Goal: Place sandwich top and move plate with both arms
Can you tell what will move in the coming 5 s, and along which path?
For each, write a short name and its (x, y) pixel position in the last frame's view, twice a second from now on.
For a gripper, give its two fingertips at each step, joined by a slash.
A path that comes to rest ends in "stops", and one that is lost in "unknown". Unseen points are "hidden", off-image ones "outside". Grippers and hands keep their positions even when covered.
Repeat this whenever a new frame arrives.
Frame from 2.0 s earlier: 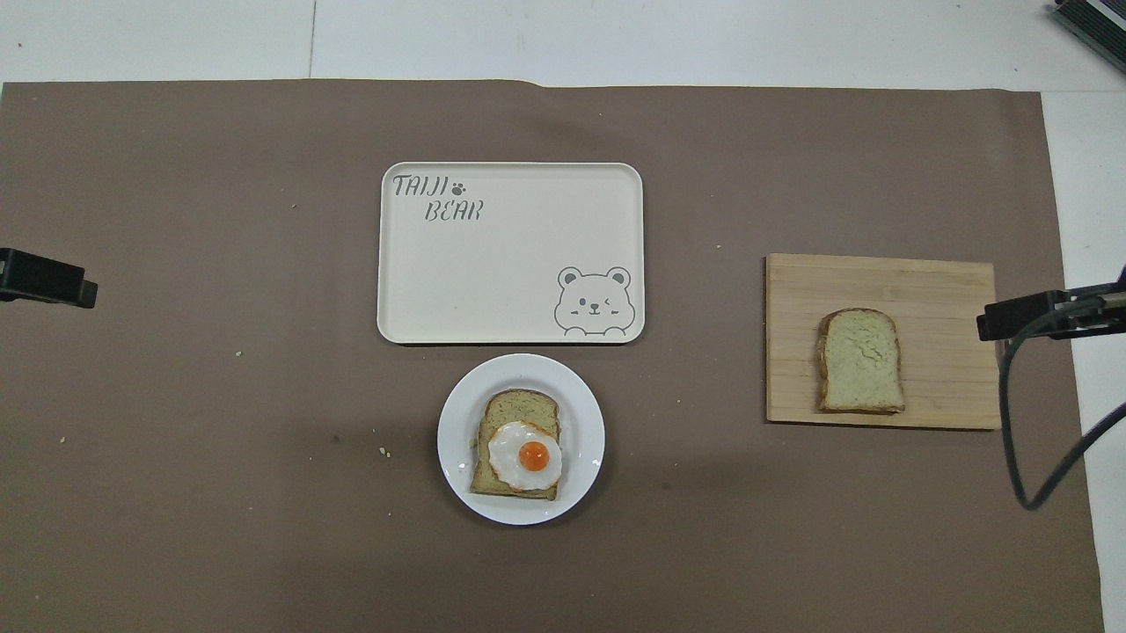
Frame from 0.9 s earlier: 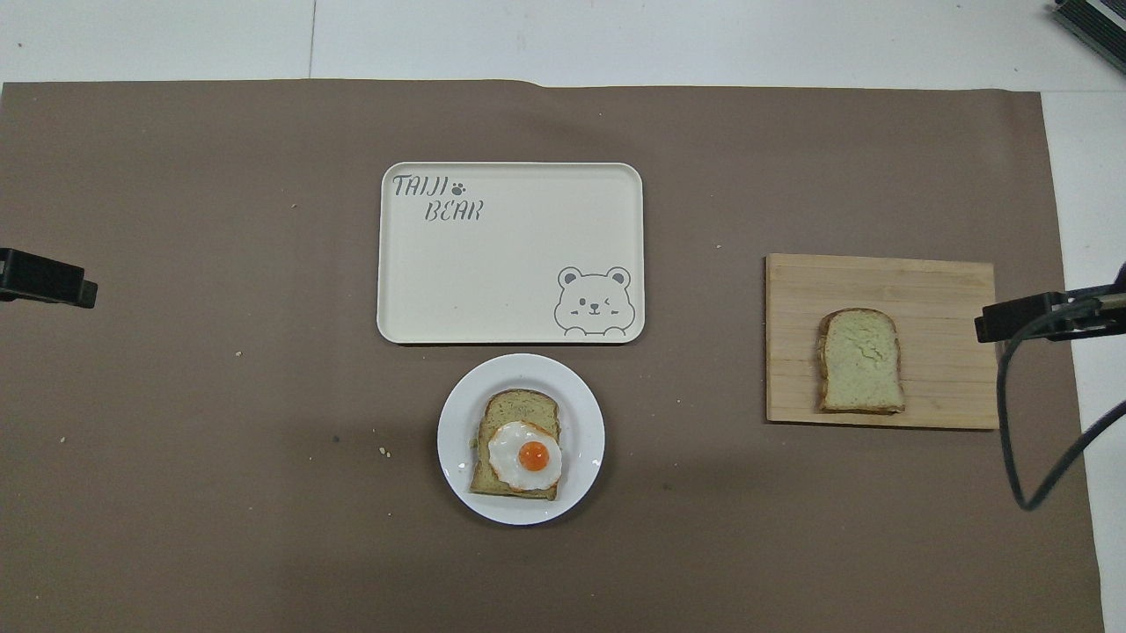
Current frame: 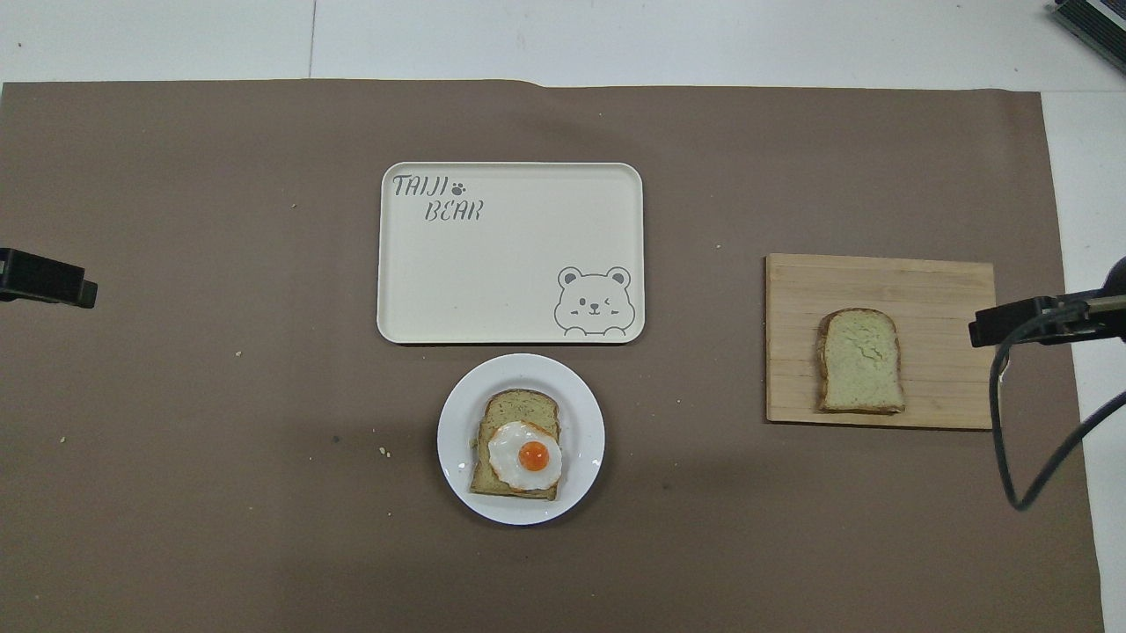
right gripper: (969, 331)/(973, 336) (968, 332)/(971, 338) (966, 332)/(970, 338) (961, 338)/(964, 343) (923, 336)/(927, 341) (878, 326)/(884, 334) (866, 320)/(871, 327) (864, 335)/(872, 341) (860, 351)/(871, 354) (856, 360)/(870, 361) (861, 362)/(872, 362)

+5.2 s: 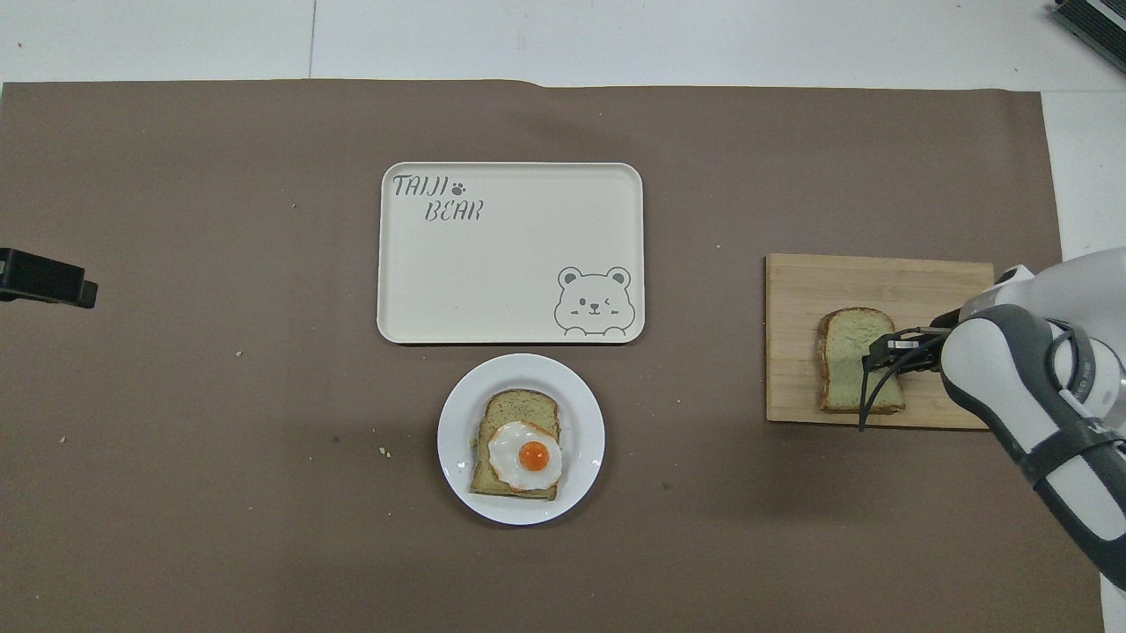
plain bread slice: (860, 362) (859, 360) (856, 358) (855, 353) (827, 358) (774, 369) (649, 400) (508, 427) (500, 444) (507, 457) (511, 457)
right gripper: (864, 362)/(874, 362) (873, 362)/(880, 362) (871, 358)/(878, 359) (873, 352)/(880, 353) (846, 354)/(853, 356) (793, 362)/(800, 364) (655, 389)/(662, 393) (497, 425)/(504, 428) (487, 441)/(494, 444) (494, 453)/(501, 457) (499, 452)/(506, 455)

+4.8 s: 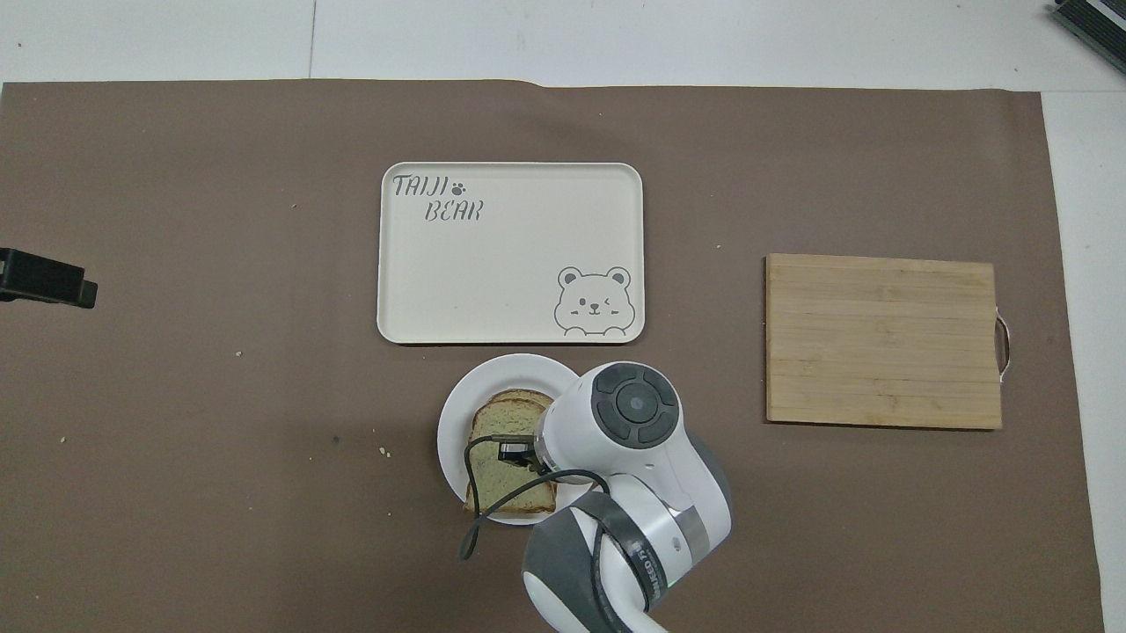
left gripper: (95, 295)/(92, 297) (95, 295)/(92, 297) (95, 295)/(92, 297) (95, 295)/(92, 297) (95, 295)/(92, 297) (100, 297)/(96, 299) (174, 324)/(169, 326) (383, 385)/(377, 387) (447, 412)/(441, 414) (456, 437)/(446, 442) (454, 443)/(444, 451)
right gripper: (498, 452)/(505, 455) (502, 451)/(509, 454) (530, 402)/(537, 409) (554, 371)/(561, 378) (601, 319)/(608, 326) (706, 282)/(713, 289) (833, 256)/(840, 265) (1004, 288)/(1009, 293) (1009, 332)/(1015, 337) (994, 329)/(999, 334) (989, 330)/(994, 336)

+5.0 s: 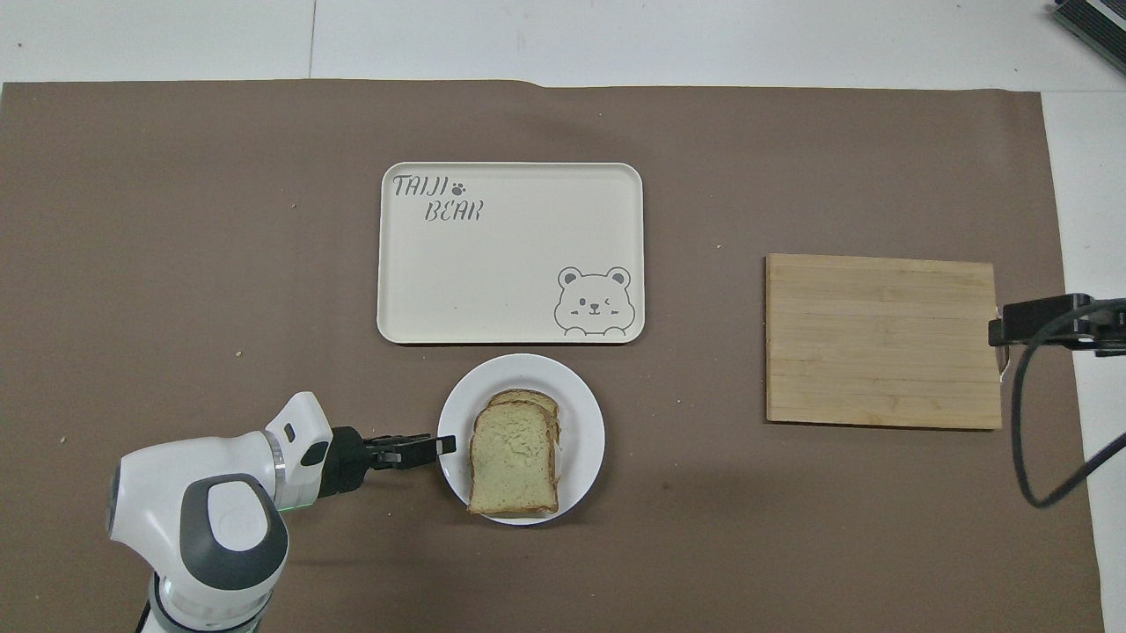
plain bread slice: (514, 457) (514, 457) (514, 457) (515, 458) (519, 464) (531, 463) (521, 430) (486, 345) (467, 279) (477, 249) (484, 246)
white round plate: (521, 440) (521, 440) (521, 440) (522, 440) (528, 440) (540, 436) (532, 405) (502, 326) (483, 263) (490, 234) (498, 232)
bread slice with fried egg: (517, 445) (517, 445) (517, 445) (518, 445) (524, 448) (536, 445) (527, 413) (494, 333) (475, 271) (483, 242) (491, 241)
left gripper: (454, 443)/(443, 452) (454, 445)/(444, 453) (457, 453)/(446, 460) (462, 459)/(453, 464) (464, 462)/(457, 466) (475, 454)/(467, 459) (464, 417)/(457, 420) (428, 328)/(422, 330) (411, 265)/(405, 267) (424, 237)/(417, 239) (426, 230)/(418, 231)
right gripper: (989, 331)/(994, 336) (990, 331)/(995, 336) (994, 331)/(999, 336) (994, 321)/(1000, 326) (996, 333)/(1001, 339) (996, 334)/(1001, 339) (996, 334)/(1001, 339) (994, 332)/(999, 337) (986, 324)/(991, 330) (976, 314)/(981, 319) (979, 311)/(984, 316)

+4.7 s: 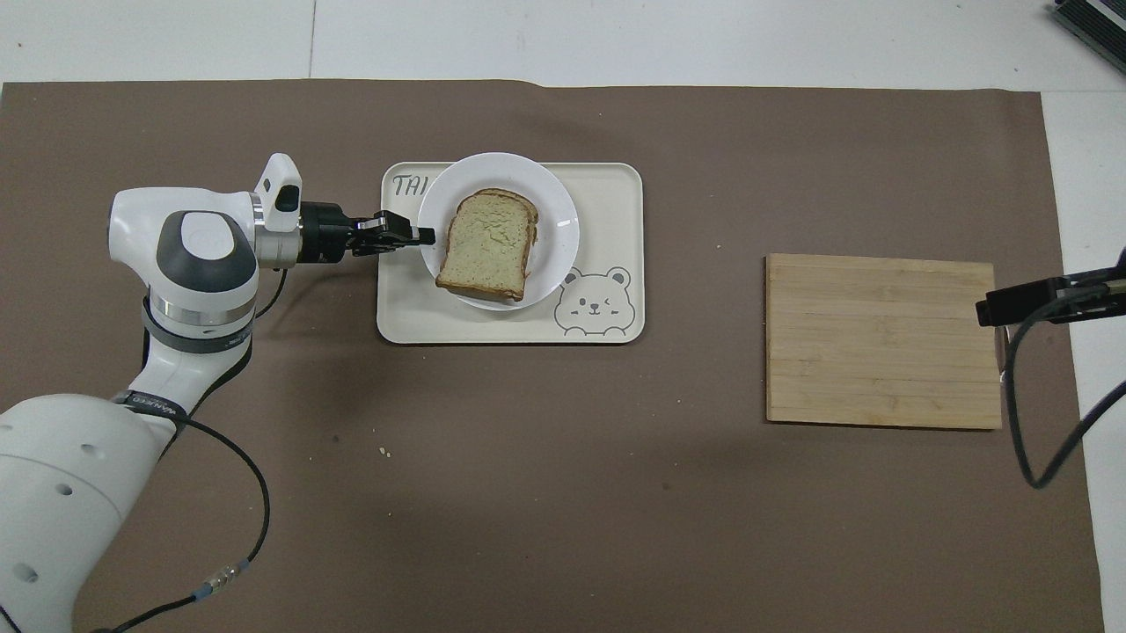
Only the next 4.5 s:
left gripper: (435, 236)/(428, 237) (420, 226)/(411, 228) (389, 217)/(379, 219) (274, 215)/(267, 217) (117, 238)/(111, 242) outside outside outside outside outside

